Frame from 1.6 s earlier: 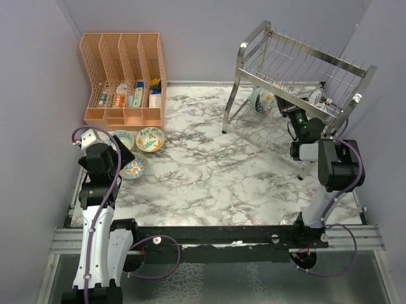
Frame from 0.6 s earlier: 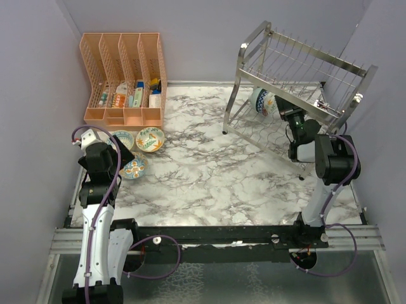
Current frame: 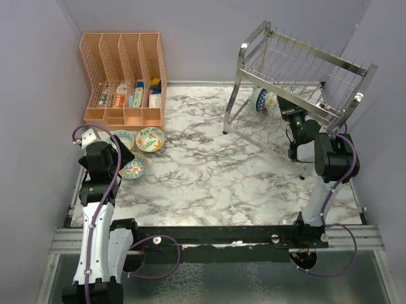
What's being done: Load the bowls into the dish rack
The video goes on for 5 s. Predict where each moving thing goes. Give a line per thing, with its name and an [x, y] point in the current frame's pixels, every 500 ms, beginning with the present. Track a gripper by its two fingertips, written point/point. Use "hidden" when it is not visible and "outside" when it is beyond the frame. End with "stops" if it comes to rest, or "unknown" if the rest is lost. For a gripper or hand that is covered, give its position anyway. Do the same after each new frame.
white bowl with orange flower: [273, 104] [276, 105] [279, 107] [280, 107] [278, 107] [276, 106] stops
robot's right gripper: [279, 96]/[279, 97] [285, 105]/[285, 105] [286, 105]/[286, 105] [285, 102]/[285, 103] [282, 99]/[282, 100] [282, 101]/[282, 103] [280, 100]/[279, 103] [279, 95]/[278, 98] [265, 103]/[263, 106] [250, 124]/[248, 128] [240, 143]/[239, 142]

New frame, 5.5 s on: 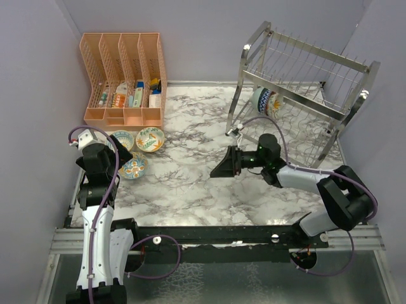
bowl with green and orange leaves: [150, 139] [150, 139] [150, 139] [150, 139] [152, 141] [163, 147] [199, 159] [211, 163] [213, 163] [213, 163] hidden
robot's right gripper: [210, 175]/[211, 173] [180, 156]/[186, 150] [163, 140]/[174, 136] [159, 143]/[168, 140] [161, 141]/[164, 140] [171, 141]/[172, 141] [211, 153]/[212, 152] [223, 164]/[230, 162] [219, 160]/[230, 155] [205, 183]/[213, 172] [209, 178]/[212, 174]

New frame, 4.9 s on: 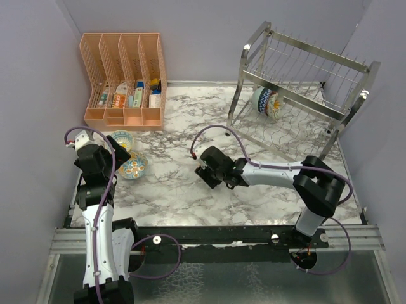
bowl with green and orange leaves: hidden hidden [230, 157] [231, 152] [235, 140] [240, 132] [246, 123] [247, 117] [246, 113] [246, 115] [246, 117]
robot's right gripper: [207, 181]/[213, 173] [210, 174]/[211, 173] [221, 167]/[222, 167] [227, 150]/[227, 150] [232, 134]/[233, 135] [244, 120]/[244, 120] [248, 114]/[248, 114] [248, 109]/[248, 110] [247, 104]/[248, 105] [247, 111]/[247, 111] [245, 109]/[246, 111]

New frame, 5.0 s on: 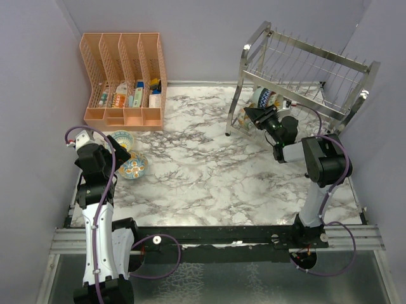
yellow bowl with blue-patterned interior: [121, 143] [121, 143] [121, 143] [121, 143] [121, 143] [121, 143] [121, 143] [121, 143] [121, 141] [117, 132] [159, 127]
robot's left gripper: [104, 162]/[123, 148] [104, 162]/[124, 148] [104, 162]/[123, 148] [105, 164]/[124, 150] [108, 153]/[125, 141] [107, 145]/[123, 135] [97, 154]/[110, 143] [105, 154]/[114, 146] [110, 149]/[112, 148] [106, 140]/[108, 139] [146, 129]/[147, 129]
robot's right gripper: [245, 109]/[247, 111] [247, 102]/[248, 105] [232, 132]/[234, 133] [205, 145]/[209, 145] [206, 148]/[212, 147] [208, 150]/[214, 149] [209, 151]/[215, 151] [211, 152]/[217, 152] [212, 152]/[218, 152] [213, 153]/[219, 152] [213, 145]/[220, 142]

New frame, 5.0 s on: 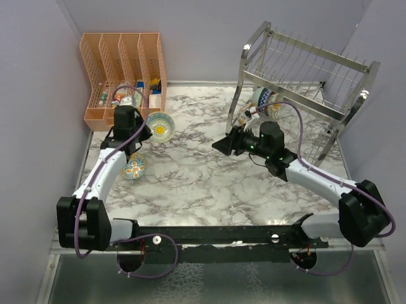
yellow bowl with blue-patterned interior: [160, 127] [190, 141] [199, 149] [204, 151] [207, 149] [207, 149] [208, 149] [210, 150] [213, 152] [222, 152] [245, 145]
robot's left gripper: [147, 129]/[148, 129] [176, 139]/[177, 139] [189, 150]/[190, 150] [196, 145]/[197, 145] [198, 149]/[199, 149] [199, 146]/[200, 146] [200, 147]/[201, 147] [201, 147]/[203, 147] [198, 147]/[210, 149] [172, 136]/[194, 136] [155, 142]/[178, 142]
robot's right gripper: [213, 145]/[220, 142] [215, 144]/[223, 140] [210, 155]/[219, 150] [206, 168]/[211, 158] [200, 165]/[206, 153] [199, 164]/[205, 152] [201, 161]/[201, 160] [202, 161]/[203, 160] [209, 162]/[210, 161] [212, 162]/[213, 161] [236, 143]/[237, 143]

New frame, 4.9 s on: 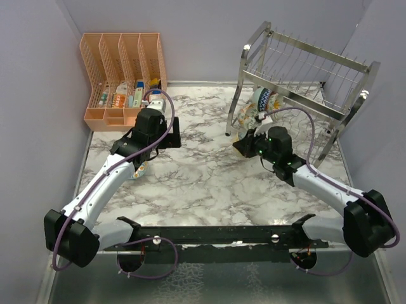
yellow bowl with blue-patterned interior: [244, 145] [249, 144] [254, 129] [259, 124] [260, 122] [261, 121] [259, 118] [258, 120] stops
robot's left gripper: [156, 137]/[179, 137] [154, 142]/[177, 142] [153, 141]/[177, 142] [153, 141]/[176, 142] [151, 141]/[174, 143] [150, 141]/[173, 142] [149, 142]/[172, 144] [149, 143]/[172, 145] [149, 143]/[172, 145] [147, 144]/[170, 145] [137, 159]/[158, 154]
robot's right gripper: [233, 144]/[235, 144] [244, 139]/[245, 139] [255, 122]/[256, 122] [265, 114]/[265, 115] [263, 116]/[263, 116] [266, 109]/[266, 110] [263, 110]/[263, 111] [261, 113]/[261, 114] [259, 113]/[259, 117] [263, 110]/[262, 114] [257, 120]/[259, 122]

